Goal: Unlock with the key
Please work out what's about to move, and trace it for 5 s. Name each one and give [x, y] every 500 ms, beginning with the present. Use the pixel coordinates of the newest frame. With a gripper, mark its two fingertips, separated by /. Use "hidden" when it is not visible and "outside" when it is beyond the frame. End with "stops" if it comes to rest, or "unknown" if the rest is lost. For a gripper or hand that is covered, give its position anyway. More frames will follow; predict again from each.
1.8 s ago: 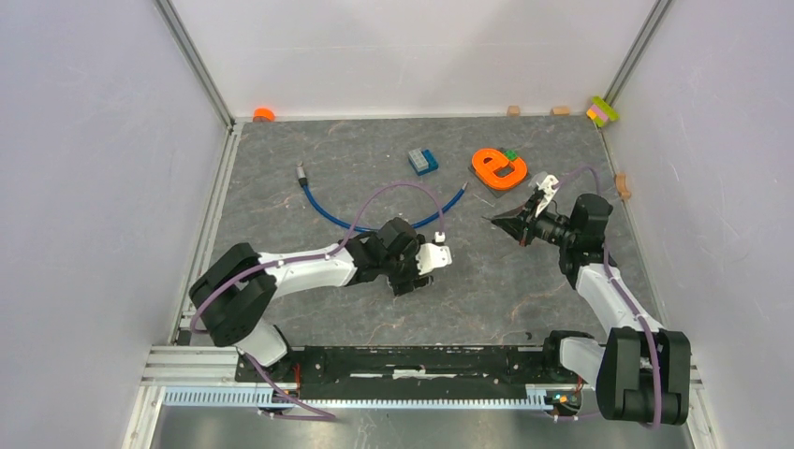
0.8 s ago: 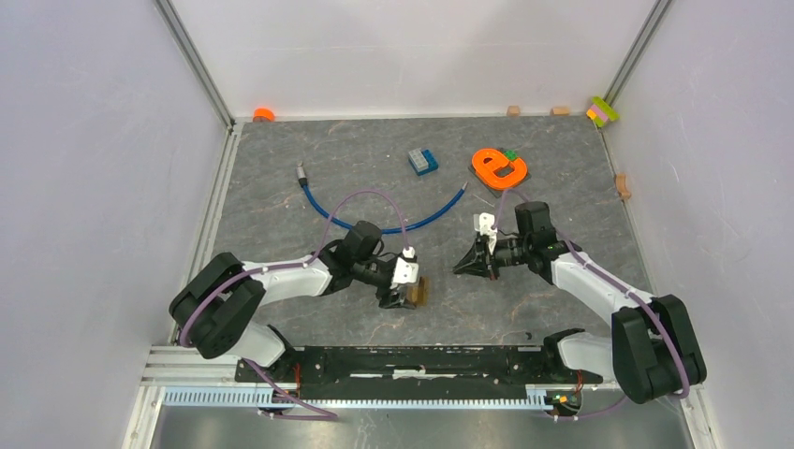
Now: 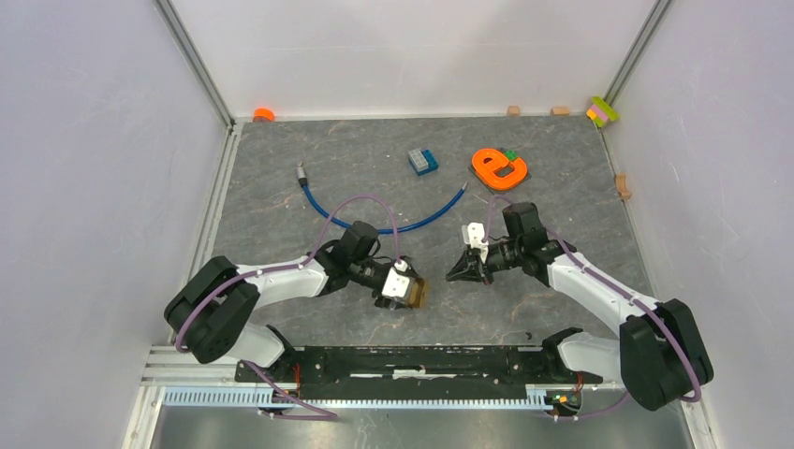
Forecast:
brass padlock: [412, 293] [412, 276] [411, 260] [410, 260] [409, 263] [411, 277] [415, 276] [406, 290] stops
small silver key: [447, 279] [438, 270] [431, 261] [430, 255] [431, 256] [434, 259] [442, 263] [436, 271] [430, 292] stops
robot's left gripper: [422, 281]/[413, 307] [420, 273]/[411, 299] [415, 247]/[415, 273] [412, 249]/[414, 275] [413, 249]/[416, 275] [417, 264]/[418, 290] [423, 263]/[419, 290] [417, 283]/[406, 307] stops
robot's right gripper: [446, 277]/[446, 277] [440, 267]/[440, 267] [431, 258]/[431, 258] [433, 251]/[433, 251] [434, 252]/[434, 252] [436, 256]/[436, 256] [442, 262]/[442, 262] [436, 271]/[436, 271] [430, 295]/[430, 295] stops

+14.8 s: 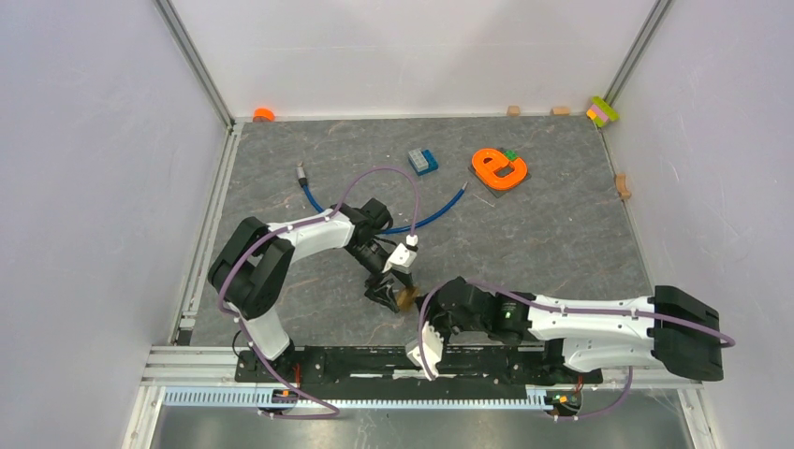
brass padlock: [402, 296] [402, 293] [402, 290] [406, 287] [409, 283] [411, 277] [413, 274] [415, 270] [419, 267] stops
small silver key: [417, 300] [416, 297] [415, 295] hidden hidden hidden [429, 275] [431, 272] hidden hidden hidden
robot's left gripper: [413, 291]/[400, 311] [411, 291]/[398, 311] [414, 284]/[403, 305] [417, 278]/[409, 299] [418, 271]/[413, 294] [418, 266]/[415, 289] [419, 266]/[416, 289] [418, 257]/[417, 281] [422, 254]/[421, 279] stops
robot's right gripper: [414, 302]/[414, 302] [412, 301]/[412, 301] [416, 293]/[416, 293] [421, 285]/[421, 285] [423, 277]/[423, 277] [425, 272]/[425, 272] [425, 271]/[427, 251] [430, 257]/[436, 238] [425, 259]/[431, 247] [424, 264]/[429, 256] [423, 262]/[426, 259]

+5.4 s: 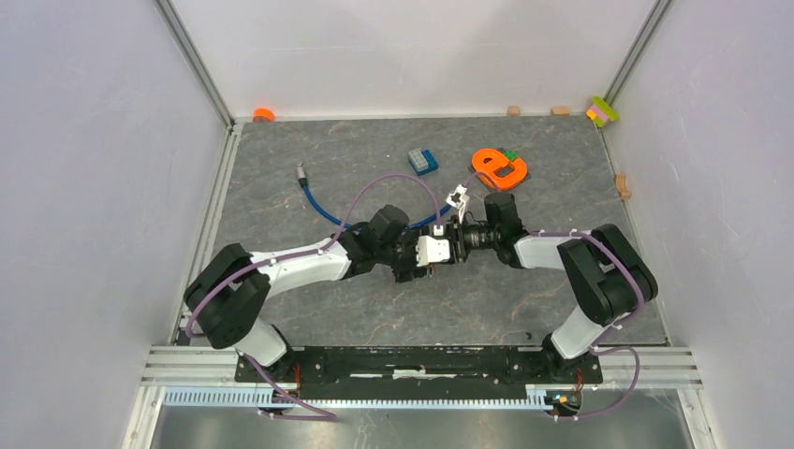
brass padlock: [426, 263] [426, 269] [426, 269] [426, 269] [426, 269] [427, 269] [427, 268] [433, 252] [437, 246] stops
small silver key: hidden [444, 270] [444, 270] [444, 270] [444, 272] [445, 272] [447, 271] [453, 258] stops
robot's left gripper: [423, 249]/[425, 274] [413, 222]/[422, 254] [415, 242]/[415, 268] [412, 261]/[411, 268] [412, 265]/[412, 265] [413, 265]/[413, 265] [415, 264]/[414, 268] [414, 229]/[413, 262] [422, 222]/[420, 254] [423, 217]/[422, 239] [421, 214]/[422, 236]
robot's right gripper: [426, 259]/[428, 256] [434, 255]/[434, 255] [435, 255]/[435, 255] [435, 255]/[435, 255] [435, 262]/[437, 253] [432, 271]/[435, 261] [432, 269]/[433, 266] [440, 250]/[441, 249] [440, 244]/[441, 243] [442, 245]/[443, 245] [443, 249]/[444, 248]

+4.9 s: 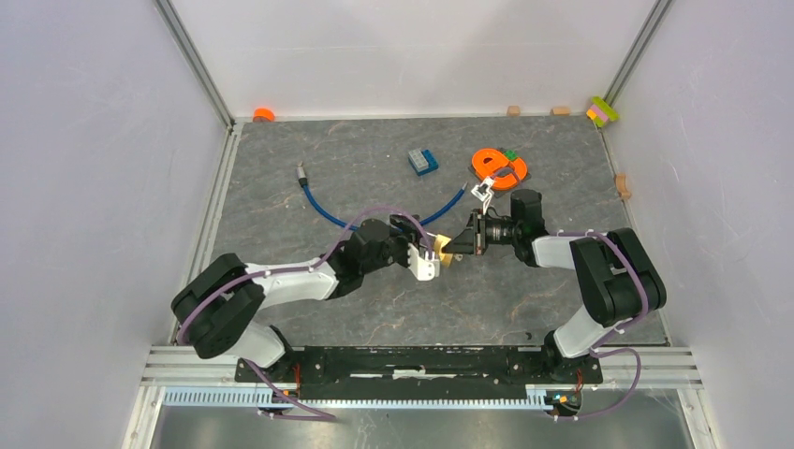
brass padlock: [438, 248] [439, 249] [438, 253] [440, 258] [439, 254] [419, 259] [411, 259] stops
small silver key: [458, 257] [458, 259] [457, 261] [459, 264] [458, 263] [440, 266] [432, 265] stops
robot's left gripper: [419, 217]/[420, 238] [426, 215]/[427, 237] [423, 231]/[424, 241] [424, 242]/[424, 245] [413, 223]/[414, 239] [398, 209]/[401, 227] [389, 203]/[396, 232] [389, 201]/[396, 230] [388, 202]/[396, 231] [384, 196]/[395, 225] [365, 179]/[387, 204]
robot's right gripper: [443, 248]/[444, 247] [443, 251]/[444, 249] [442, 252]/[443, 250] [444, 260]/[444, 258] [442, 258]/[443, 256] [424, 261]/[425, 260] [410, 262]/[411, 261] [409, 262]/[411, 260] [410, 263]/[414, 259] [421, 254]/[428, 246] [448, 226]/[462, 206]

